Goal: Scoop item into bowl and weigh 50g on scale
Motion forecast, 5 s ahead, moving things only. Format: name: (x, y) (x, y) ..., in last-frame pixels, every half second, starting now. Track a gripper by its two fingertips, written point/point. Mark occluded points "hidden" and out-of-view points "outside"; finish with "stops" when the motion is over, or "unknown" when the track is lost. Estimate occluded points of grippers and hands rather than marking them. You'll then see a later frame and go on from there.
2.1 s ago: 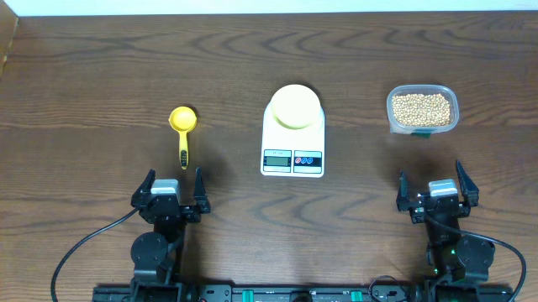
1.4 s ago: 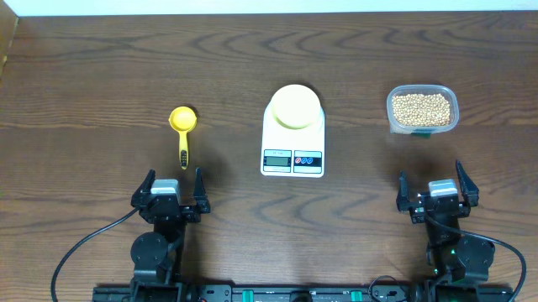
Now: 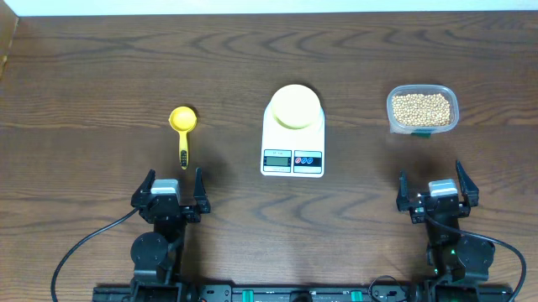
robot's left gripper: (155, 170)/(197, 170) (158, 169)/(200, 170) (160, 170)/(202, 170) (158, 171)/(199, 170) (156, 170)/(198, 167) (151, 138)/(196, 137) (160, 105)/(206, 105) (169, 74)/(212, 76) (157, 92)/(185, 89) (164, 106)/(178, 105) (168, 117)/(181, 116)

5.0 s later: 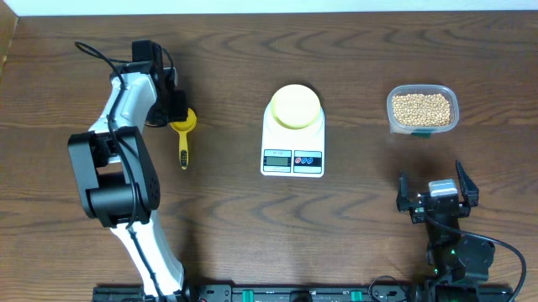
yellow measuring scoop: (183, 129) (183, 129) (181, 124) (180, 115) (183, 87) (216, 76) (233, 76) (260, 84) (290, 93) (296, 86) (287, 72)
robot's left gripper: (168, 116)/(181, 115) (167, 121)/(180, 119) (175, 120)/(177, 119) (173, 115)/(174, 115) (160, 72)/(162, 71) (201, 71)/(202, 70) (216, 73)/(217, 72) (232, 77)/(233, 75) (270, 91)/(271, 89) (285, 90)/(286, 88) (262, 67)/(263, 65)
robot's right gripper: (403, 171)/(453, 163) (403, 171)/(453, 163) (403, 171)/(453, 163) (403, 171)/(453, 163) (403, 171)/(453, 163) (403, 171)/(453, 163) (403, 171)/(453, 163) (403, 171)/(453, 163) (403, 171)/(453, 163) (385, 177)/(431, 161) (372, 177)/(409, 150)

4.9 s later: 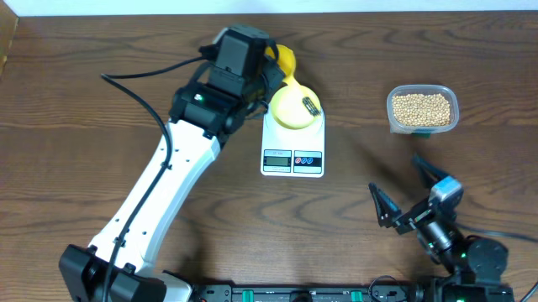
yellow measuring scoop: (288, 73) (279, 70) (275, 69) (277, 70) (284, 75) (289, 79) (290, 79) (292, 79) (295, 78) stops
robot's left gripper: (268, 69)/(269, 68) (257, 63)/(258, 61) (262, 69)/(263, 67) (262, 71)/(263, 69) (276, 84)/(276, 82) (277, 86)/(277, 84) (278, 86)/(278, 84) (279, 85)/(280, 84) (281, 84)/(282, 82) (286, 85)/(286, 83) (287, 85)/(287, 83)
robot's right gripper: (372, 182)/(410, 157) (366, 128)/(382, 93) (353, 100)/(356, 85) (308, 90)/(316, 90) (299, 85)/(305, 85) (301, 85)/(303, 85) (299, 85)/(305, 85) (301, 82)/(310, 83) (305, 82)/(315, 82) stops

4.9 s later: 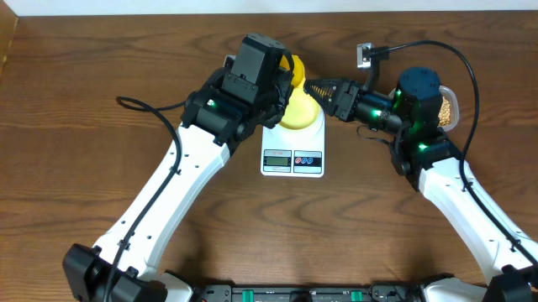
yellow measuring scoop: (298, 79) (297, 77) (297, 75) (297, 75) (298, 77) (303, 84) (317, 87) (346, 84) (374, 82) (388, 80) (390, 78)
robot's left gripper: (287, 85)/(288, 83) (280, 81)/(281, 79) (285, 80)/(285, 79) (287, 81)/(287, 80) (287, 82)/(287, 80) (285, 86)/(289, 74) (259, 81)/(268, 71) (209, 88)/(239, 77) (212, 105)/(246, 98) (248, 126)/(280, 126) (279, 143)/(289, 144)
robot's right gripper: (306, 84)/(313, 85) (305, 84)/(313, 85) (305, 79)/(312, 81) (306, 80)/(312, 81) (308, 83)/(309, 83) (309, 85)/(309, 85) (317, 104)/(317, 104) (343, 92)/(343, 92) (383, 83)/(383, 83) (390, 84)/(390, 84) (391, 82)/(391, 82)

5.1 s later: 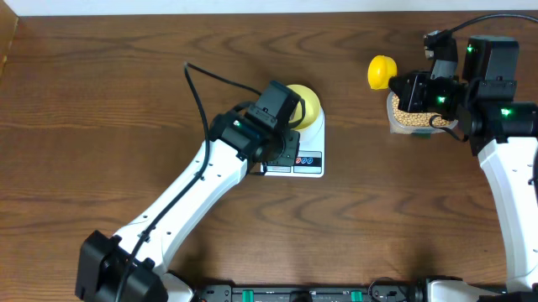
robot's left gripper: (284, 147)/(286, 148) (300, 163)/(301, 164) (300, 159)/(301, 160) (301, 154)/(303, 155) (301, 157)/(302, 158) (300, 158)/(301, 159) (299, 157)/(301, 158) (299, 158)/(300, 159) (298, 158)/(299, 159) (299, 144)/(301, 145) (289, 159)/(290, 159)

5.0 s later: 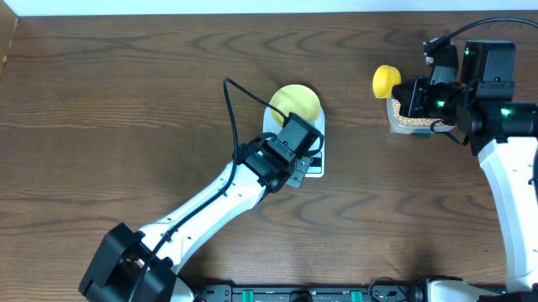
yellow measuring scoop: (394, 86) (401, 84) (406, 81) (410, 77) (411, 76) (411, 78) (410, 81) stops
robot's left gripper: (289, 159)/(290, 159) (272, 114)/(274, 114) (232, 65)/(234, 65) (241, 93)/(243, 93) (245, 129)/(246, 130) (236, 149)/(237, 150) (229, 141)/(259, 171) stops
robot's right gripper: (395, 90)/(395, 90) (400, 89)/(400, 89) (404, 85)/(404, 85) (409, 81)/(409, 81) (409, 81)/(409, 81) (409, 82)/(409, 82) (409, 85)/(409, 85) stops

